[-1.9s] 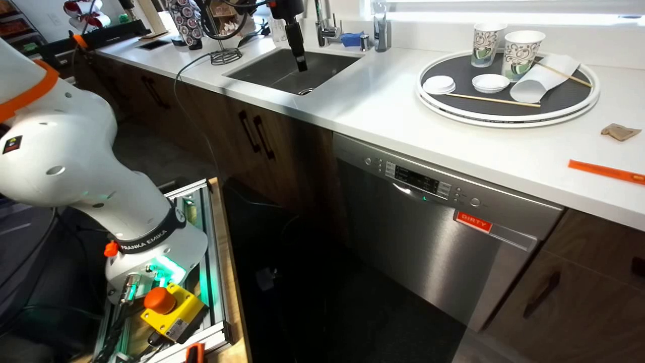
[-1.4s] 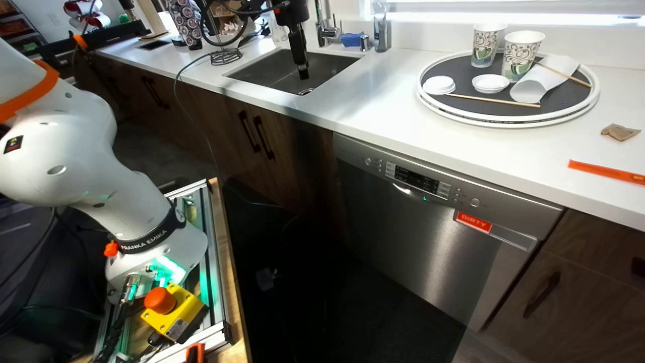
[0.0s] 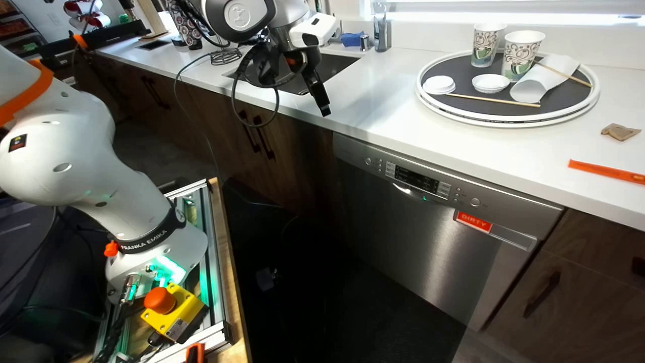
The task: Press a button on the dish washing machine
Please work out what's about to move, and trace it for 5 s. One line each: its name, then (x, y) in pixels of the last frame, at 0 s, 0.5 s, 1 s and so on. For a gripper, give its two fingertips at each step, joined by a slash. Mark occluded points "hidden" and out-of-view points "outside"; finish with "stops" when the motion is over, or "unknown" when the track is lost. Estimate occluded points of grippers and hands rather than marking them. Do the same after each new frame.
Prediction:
gripper: (327, 114)/(317, 97) (332, 129)/(324, 110) (345, 165)/(335, 143) (351, 181)/(336, 160) (353, 183)/(337, 162) (365, 186)/(346, 167) (379, 186)/(356, 169) (381, 186)/(359, 169) (384, 180)/(358, 166) (387, 189)/(361, 174) (386, 193)/(370, 183)

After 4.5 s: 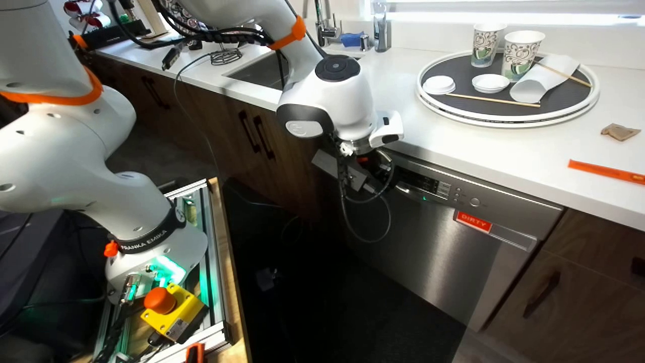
gripper: (387, 188)/(361, 173) (386, 193)/(369, 183) (384, 187)/(382, 185) (386, 183)/(386, 183) (390, 180)/(389, 180) (390, 181)/(390, 181) (387, 182)/(387, 182) (383, 182)/(383, 182) (386, 181)/(386, 181) stops

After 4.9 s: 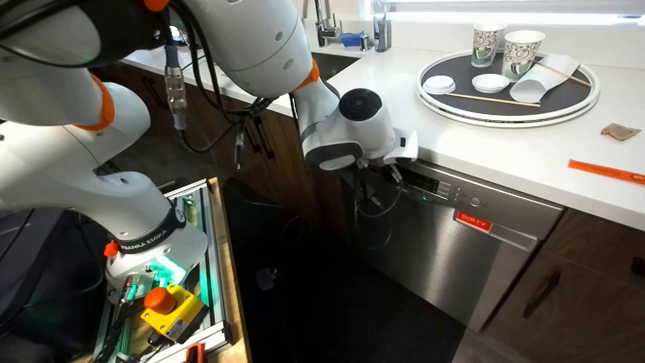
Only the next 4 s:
gripper: (388, 179)/(387, 178) (388, 178)/(387, 178) (390, 179)/(390, 179) (390, 179)/(390, 178) (390, 179)/(390, 179) (387, 182)/(387, 182) (384, 187)/(384, 186) (381, 184)/(380, 184) (373, 181)/(372, 181)

